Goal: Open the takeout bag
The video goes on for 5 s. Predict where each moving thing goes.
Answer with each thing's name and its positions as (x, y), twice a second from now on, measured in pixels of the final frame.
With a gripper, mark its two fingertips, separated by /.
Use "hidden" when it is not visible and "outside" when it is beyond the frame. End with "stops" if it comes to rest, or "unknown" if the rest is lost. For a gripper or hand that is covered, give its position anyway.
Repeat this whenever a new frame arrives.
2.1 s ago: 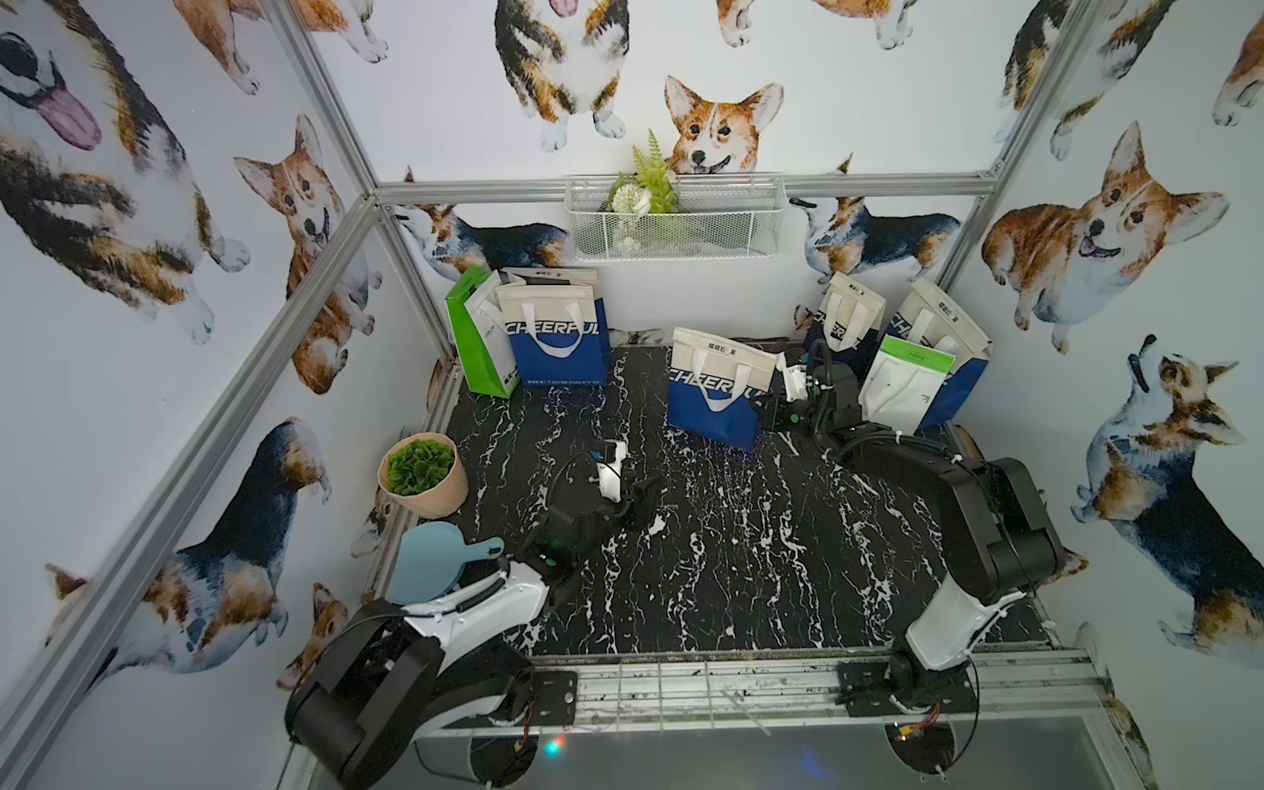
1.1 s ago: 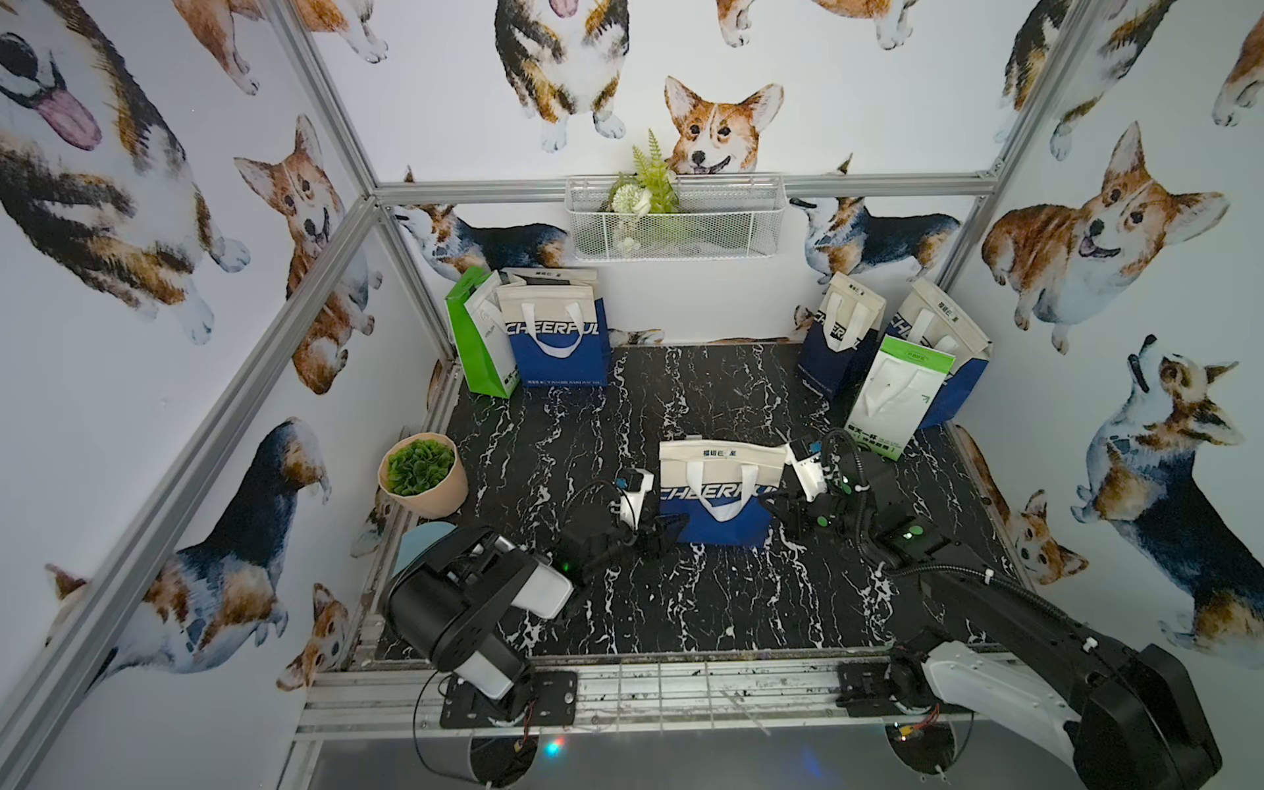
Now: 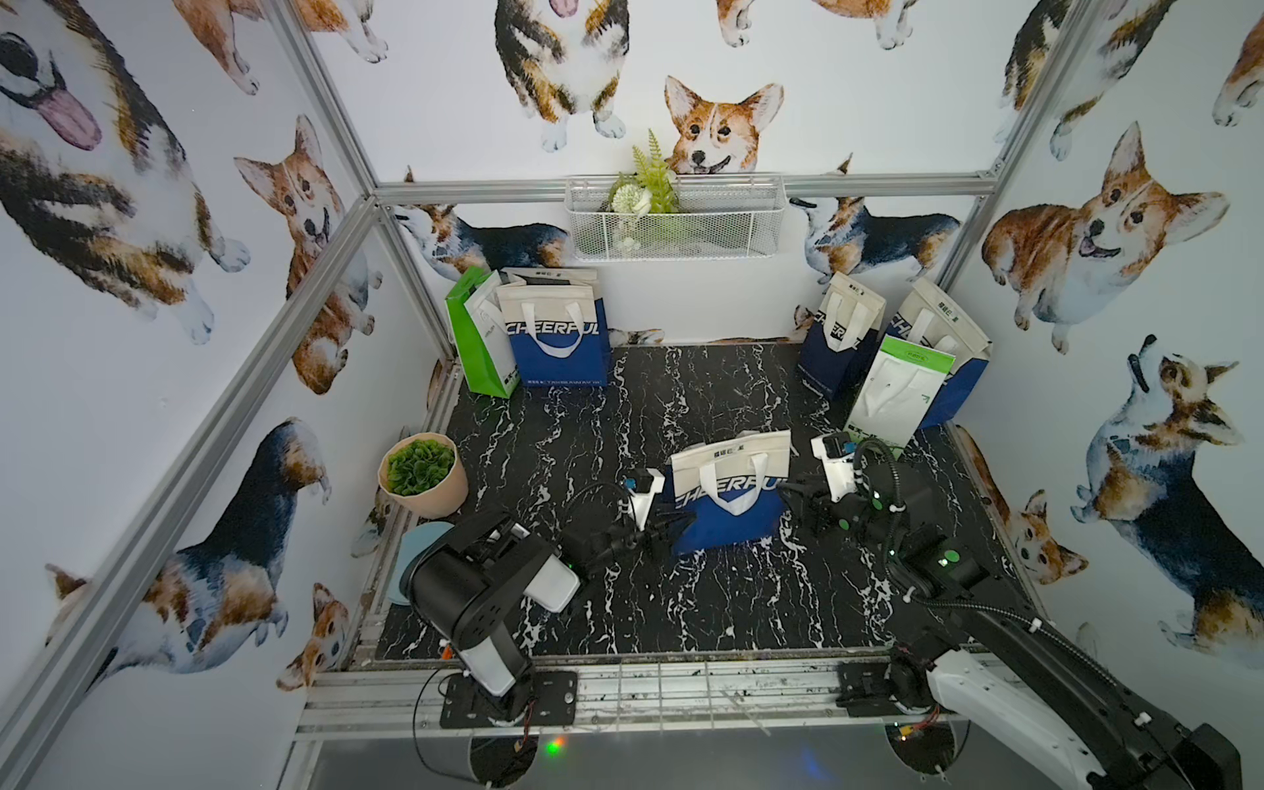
right gripper: (776, 482)/(782, 496) (770, 482)/(775, 494) (752, 494)/(764, 488) (720, 495)/(751, 483) (693, 469)/(739, 478) (688, 456)/(730, 469) (685, 454)/(723, 466) (693, 448)/(729, 452) (721, 442)/(746, 438) (719, 448)/(745, 442) (717, 458)/(741, 452)

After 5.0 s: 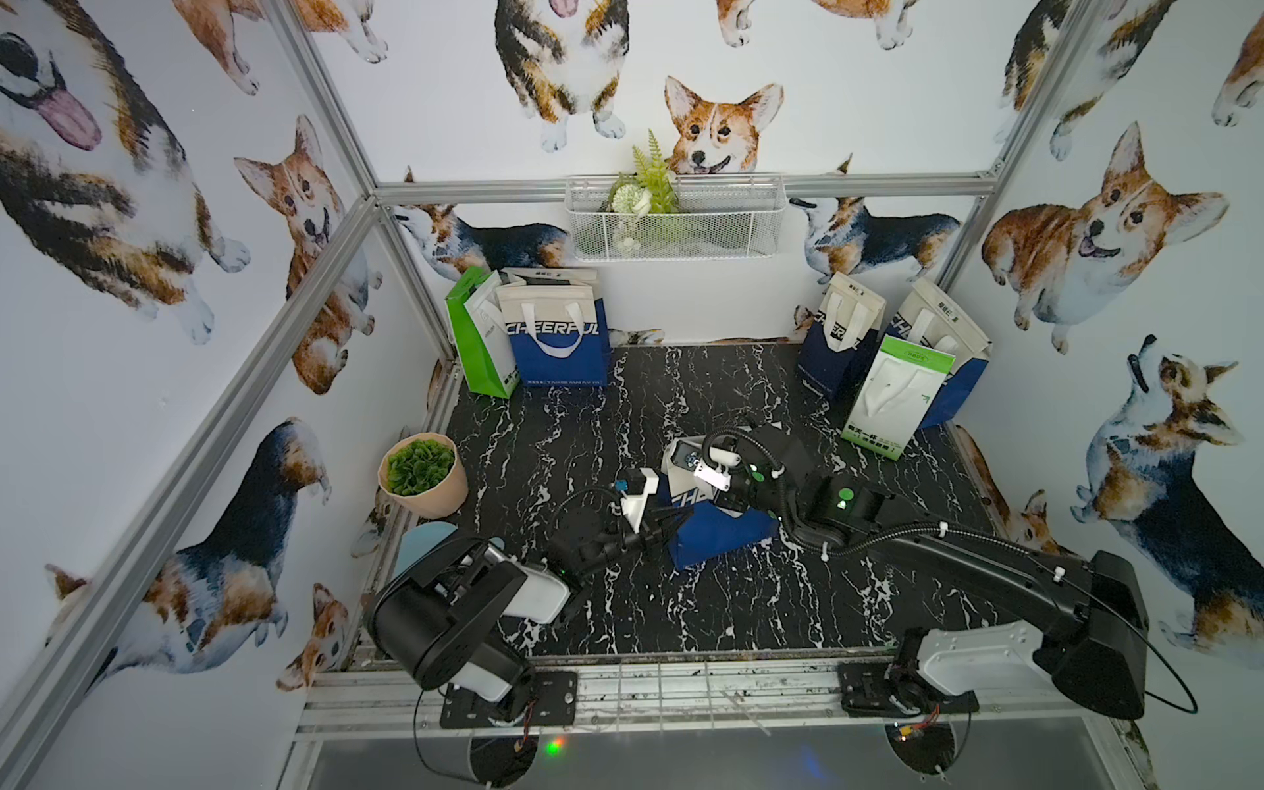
right gripper: (717, 458)/(741, 452) (714, 459)/(739, 453) (711, 460)/(737, 454) (709, 470)/(733, 458) (711, 472)/(733, 460) (709, 474)/(733, 462) (715, 475)/(739, 463) (730, 468)/(756, 456) (725, 451)/(762, 454) (719, 444)/(752, 450) (735, 439)/(766, 443)

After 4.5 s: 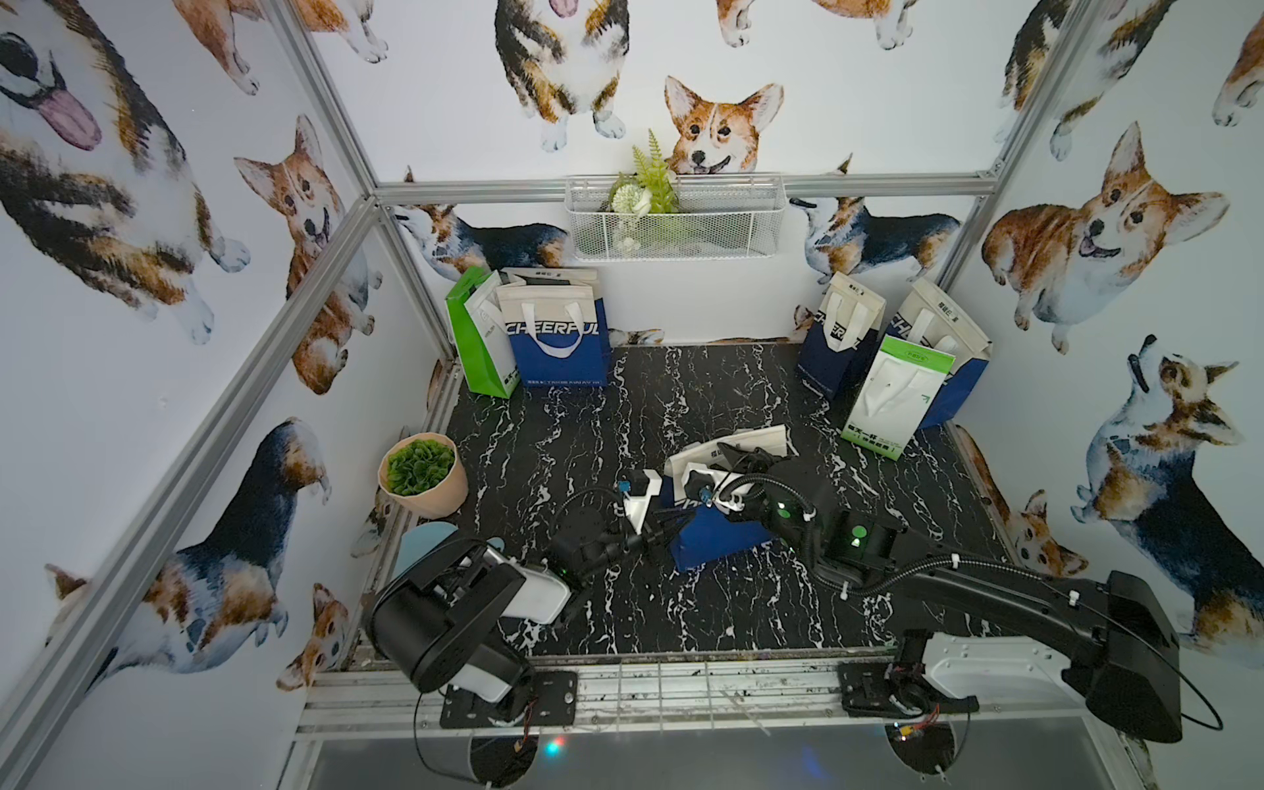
right gripper: (719, 444)/(752, 450) (735, 439)/(766, 443) (745, 448)/(774, 442) (741, 460)/(773, 451) (729, 452)/(766, 452) (719, 446)/(756, 446) (724, 452)/(759, 446) (732, 462)/(764, 447) (739, 471)/(768, 450) (739, 475)/(768, 455) (716, 471)/(763, 461)

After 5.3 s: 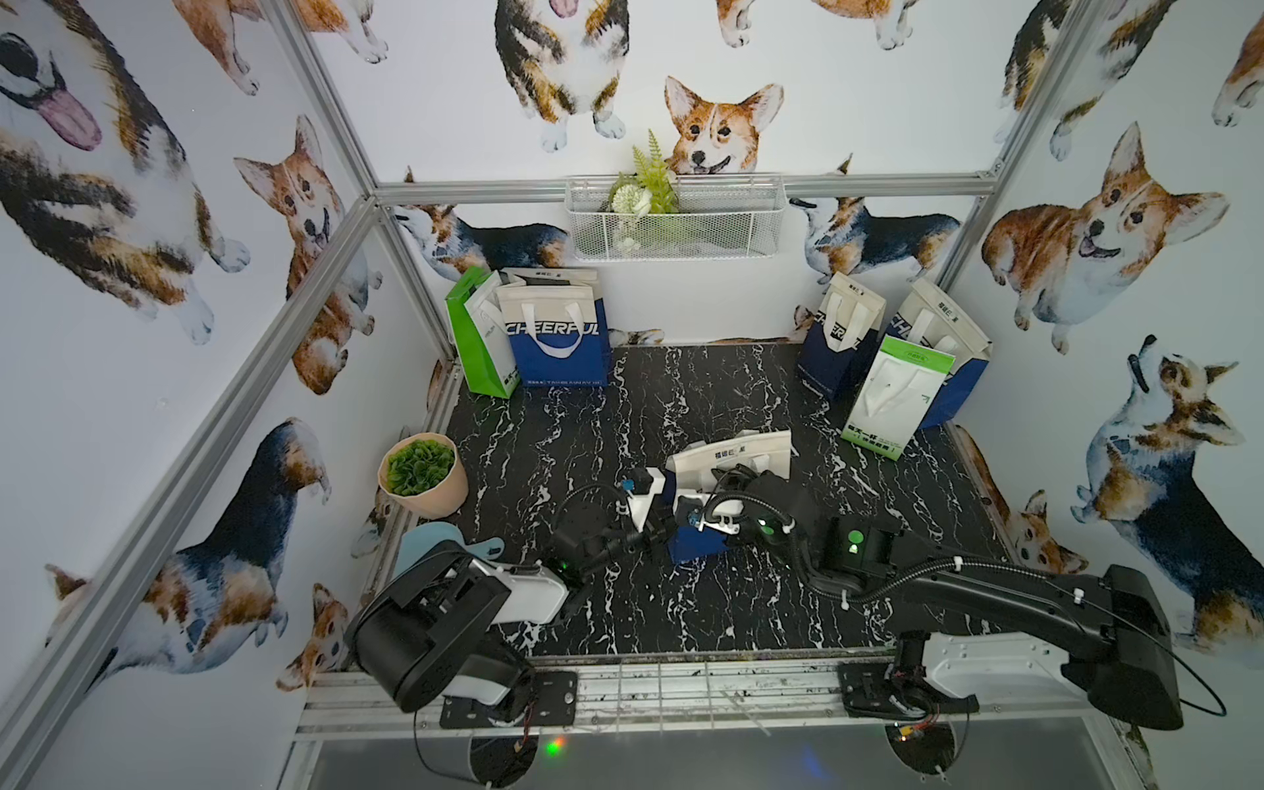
right gripper: (711, 470)/(747, 466) (713, 454)/(743, 456) (741, 431)/(774, 436) (743, 433)/(776, 438) (736, 437)/(765, 443) (727, 437)/(758, 438) (720, 438)/(756, 432) (715, 435)/(749, 425) (718, 443)/(746, 430) stops

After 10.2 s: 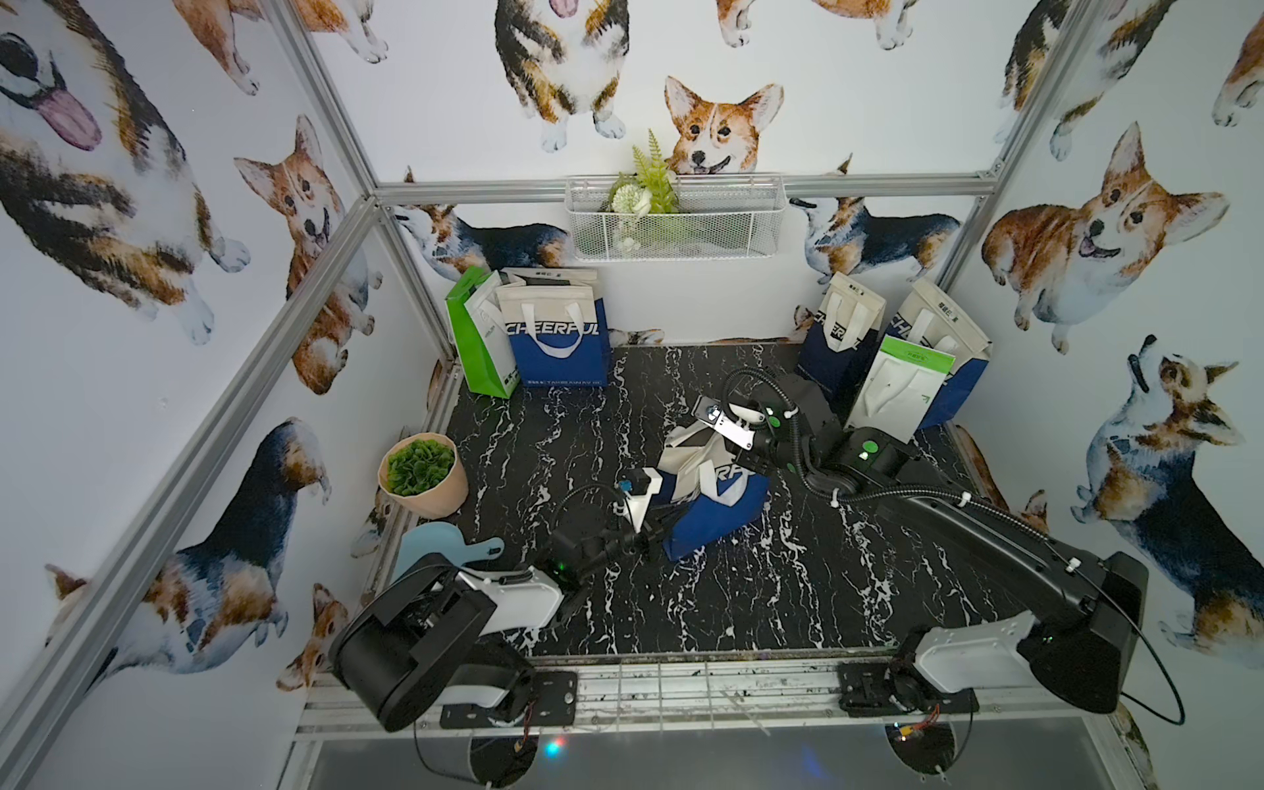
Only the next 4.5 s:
right gripper: (735, 458)/(749, 442) (729, 456)/(743, 440) (729, 442)/(743, 431) (726, 423)/(739, 417) (723, 423)/(741, 416) (729, 428)/(755, 421) (730, 440)/(759, 435) (727, 436)/(753, 427) (733, 429)/(751, 425) (743, 433)/(760, 429)

